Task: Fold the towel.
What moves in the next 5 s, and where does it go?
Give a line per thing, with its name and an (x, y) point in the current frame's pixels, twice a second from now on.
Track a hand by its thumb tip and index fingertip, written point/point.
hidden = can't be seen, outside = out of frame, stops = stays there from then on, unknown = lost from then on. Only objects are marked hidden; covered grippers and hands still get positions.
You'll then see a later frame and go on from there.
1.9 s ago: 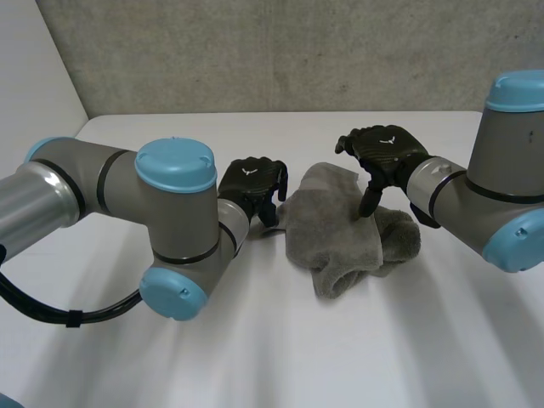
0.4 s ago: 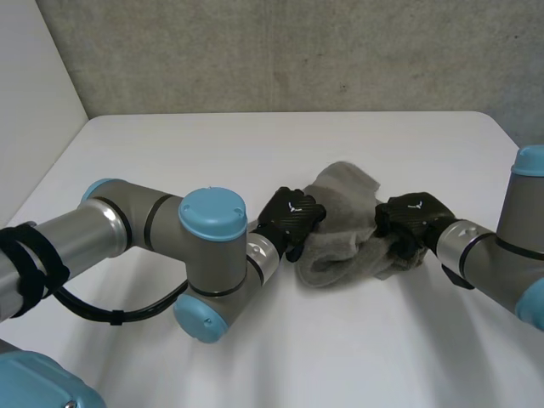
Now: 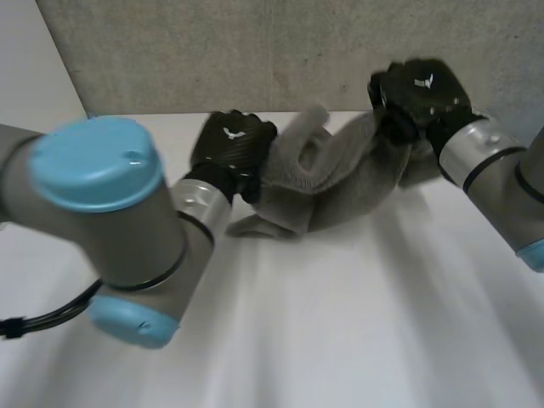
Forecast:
grey towel: (336, 174) (319, 280) (317, 290) (317, 290) (315, 291) (312, 292) (306, 298) (278, 131) (272, 164) (272, 214) (272, 214)
left robot hand: (252, 199)/(267, 166) (262, 342)/(297, 270) (254, 286)/(288, 222) (212, 295)/(260, 218) (220, 275)/(261, 208) (220, 275)/(252, 229) (224, 269)/(246, 241) (142, 96)/(142, 63) (126, 181)/(133, 150) (126, 270)/(142, 240) (123, 266)/(139, 236)
right robot hand: (394, 141)/(377, 112) (377, 246)/(347, 228) (396, 249)/(360, 196) (363, 258)/(318, 209) (332, 254)/(292, 207) (312, 259)/(277, 214) (306, 249)/(285, 226) (382, 61)/(373, 40) (399, 162)/(382, 136) (403, 263)/(377, 232) (411, 256)/(379, 222)

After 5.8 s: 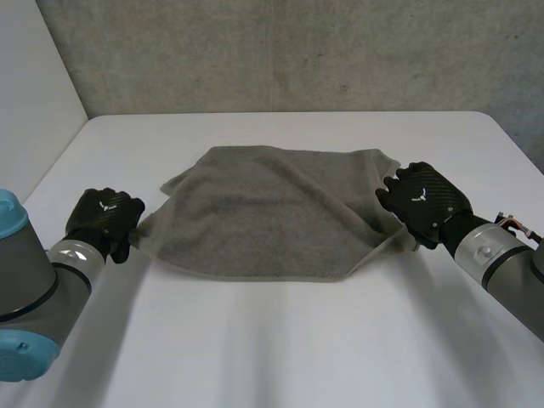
grey towel: (272, 214) (283, 183) (295, 153) (295, 151) (287, 170) (279, 187) (283, 211) (290, 221) (291, 230) stops
left robot hand: (120, 259)/(134, 229) (93, 197)/(106, 164) (65, 134)/(78, 98) (68, 133)/(79, 100) (90, 173)/(101, 147) (91, 197)/(103, 176) (58, 175)/(75, 148) (88, 200)/(101, 175) (113, 221)/(124, 162) (128, 236)/(143, 163) (134, 254)/(156, 208)
right robot hand: (422, 244)/(383, 205) (471, 163)/(443, 129) (520, 82)/(503, 53) (515, 85)/(500, 57) (474, 145)/(456, 116) (449, 193)/(426, 164) (476, 176)/(447, 146) (450, 183)/(426, 156) (443, 192)/(418, 148) (451, 215)/(421, 160) (455, 254)/(432, 210)

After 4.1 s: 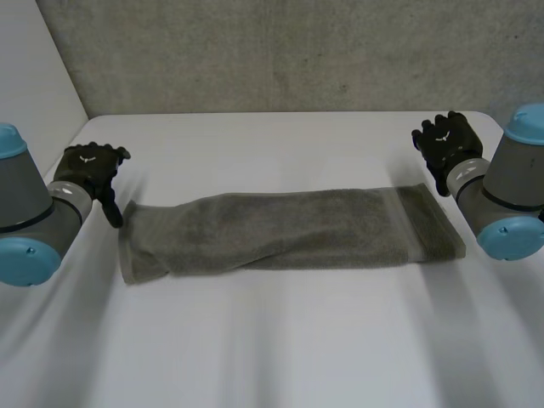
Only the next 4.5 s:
grey towel: (291, 232) (291, 232) (291, 232) (298, 232) (342, 237) (334, 241) (327, 244) (324, 244) (306, 244) (285, 242)
left robot hand: (117, 224)/(128, 156) (131, 239)/(146, 164) (135, 258)/(158, 219) (144, 273)/(159, 224) (143, 278)/(159, 230) (156, 253)/(173, 202) (184, 240)/(202, 185) (248, 262)/(269, 206) (212, 240)/(228, 181) (176, 225)/(186, 165)
right robot hand: (444, 193)/(417, 145) (453, 221)/(422, 164) (456, 263)/(434, 222) (476, 243)/(459, 220) (536, 235)/(521, 208) (391, 246)/(370, 217) (303, 260)/(277, 224) (403, 272)/(380, 218) (344, 244)/(320, 205) (264, 269)/(222, 216)

